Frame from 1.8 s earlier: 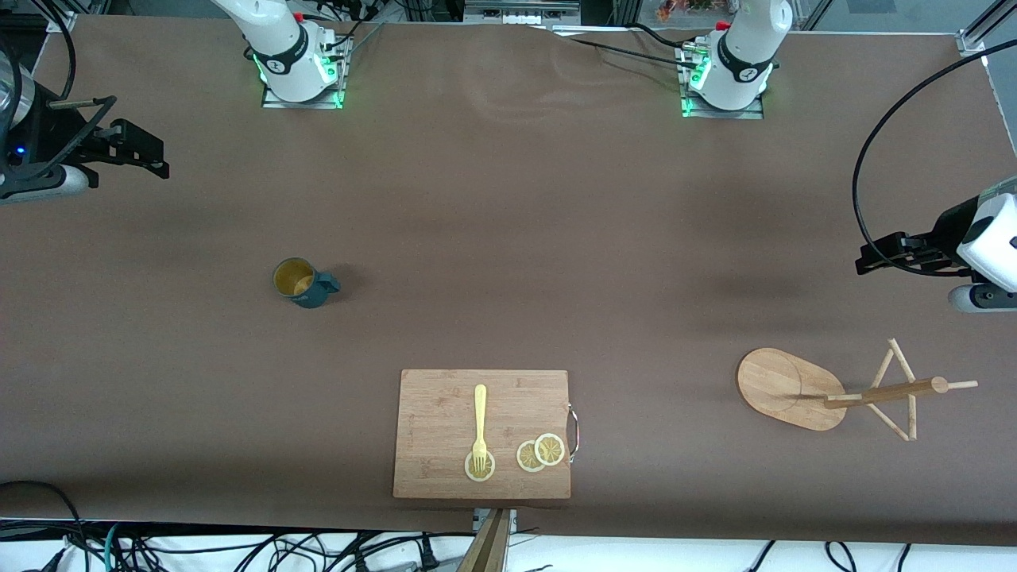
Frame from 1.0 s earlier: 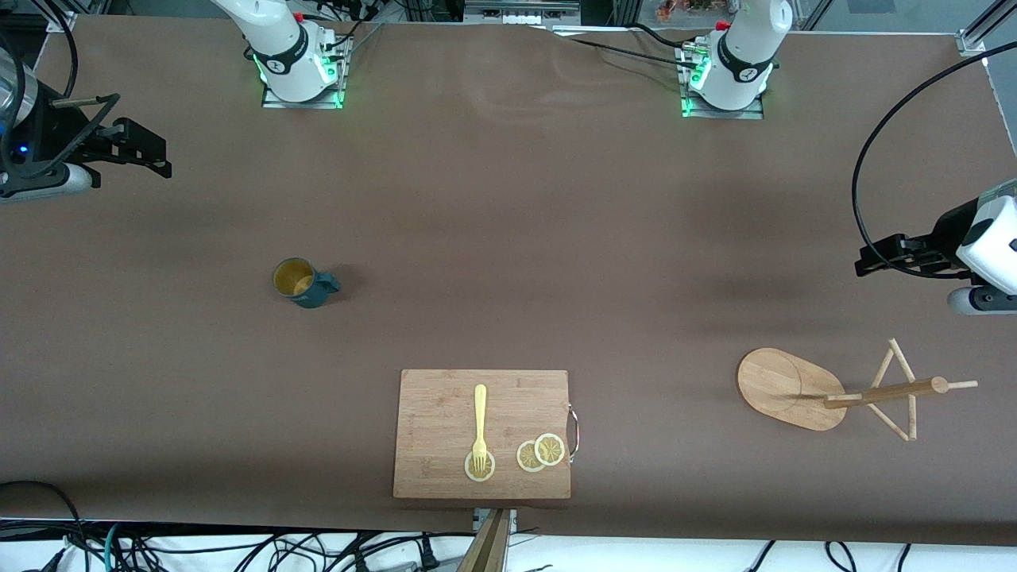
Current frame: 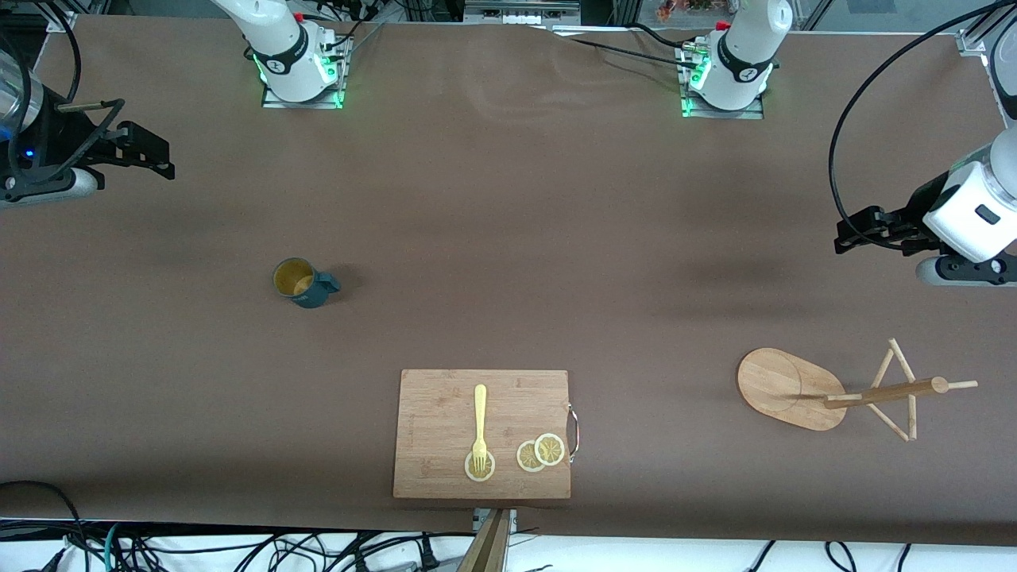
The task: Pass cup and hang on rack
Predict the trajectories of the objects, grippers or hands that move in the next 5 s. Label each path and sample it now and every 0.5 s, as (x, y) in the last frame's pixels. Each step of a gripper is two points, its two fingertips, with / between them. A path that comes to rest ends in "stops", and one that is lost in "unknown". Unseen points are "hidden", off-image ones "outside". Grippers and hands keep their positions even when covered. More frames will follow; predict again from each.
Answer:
teal mug with yellow interior: (303, 283) (303, 283) (303, 283) (303, 283) (304, 283) (306, 283) (314, 281) (339, 283) (405, 281) (494, 261) (573, 238)
robot's right gripper: (105, 182)/(169, 174) (112, 186)/(175, 177) (145, 219)/(203, 211) (208, 261)/(256, 255) (241, 284)/(284, 277) (255, 283)/(292, 277) (281, 283)/(292, 282) (300, 287)/(302, 287) (379, 280)/(381, 280) (482, 264)/(484, 264) (554, 232)/(555, 232)

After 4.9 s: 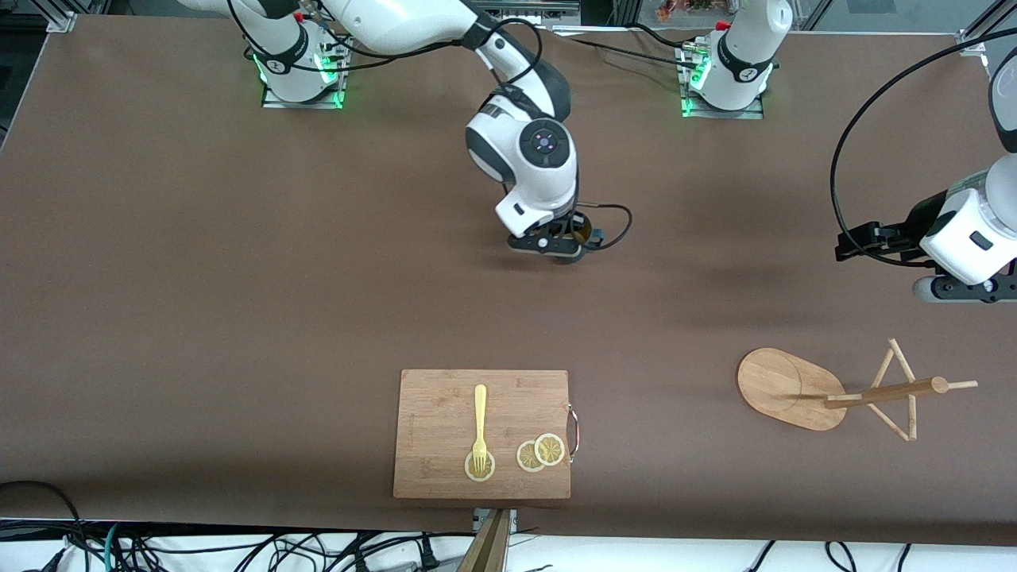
teal mug with yellow interior: (572, 238) (580, 234) (588, 230) stops
robot's left gripper: (839, 254)/(898, 254) (820, 240)/(874, 259) (794, 221)/(827, 260) (751, 217)/(764, 265) (691, 224)/(696, 270) (656, 229)/(657, 271) (633, 231)/(631, 269) (623, 227)/(621, 264) (617, 223)/(616, 260) (608, 217)/(607, 254) (603, 223)/(603, 245)
robot's right gripper: (549, 235)/(551, 236) (565, 225)/(567, 226) (567, 227)/(570, 227) (552, 227)/(583, 229) (504, 228)/(553, 235) (387, 260)/(442, 270) (284, 246)/(342, 254) (187, 208)/(245, 214) (155, 203)/(214, 205) (135, 202)/(195, 203) (119, 201)/(181, 201)

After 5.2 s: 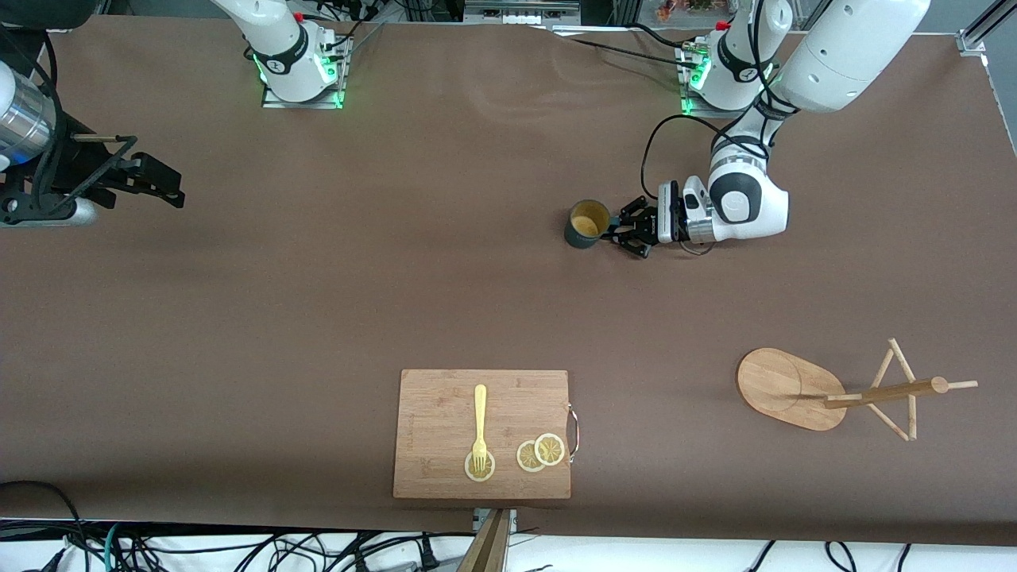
teal mug with yellow interior: (590, 224) (594, 238) (656, 245) (718, 251) (790, 264) (841, 287) (876, 308) (879, 328) (876, 349) stops
robot's left gripper: (602, 227)/(602, 238) (603, 235)/(604, 244) (641, 232)/(642, 241) (722, 218)/(719, 224) (799, 223)/(793, 224) (852, 249)/(843, 249) (882, 264)/(871, 264) (889, 294)/(877, 294) (883, 313)/(871, 312) (884, 317)/(871, 316) (901, 317)/(860, 314)

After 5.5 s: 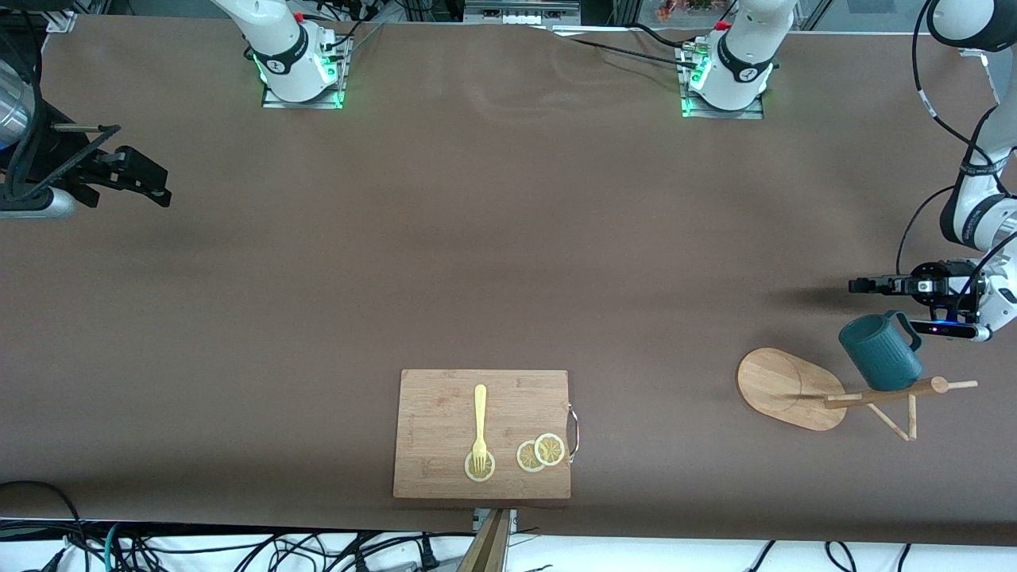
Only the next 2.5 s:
robot's left gripper: (901, 285)/(852, 284) (897, 238)/(853, 239) (930, 197)/(901, 208) (880, 196)/(899, 219) (844, 238)/(896, 262) (841, 221)/(901, 231)

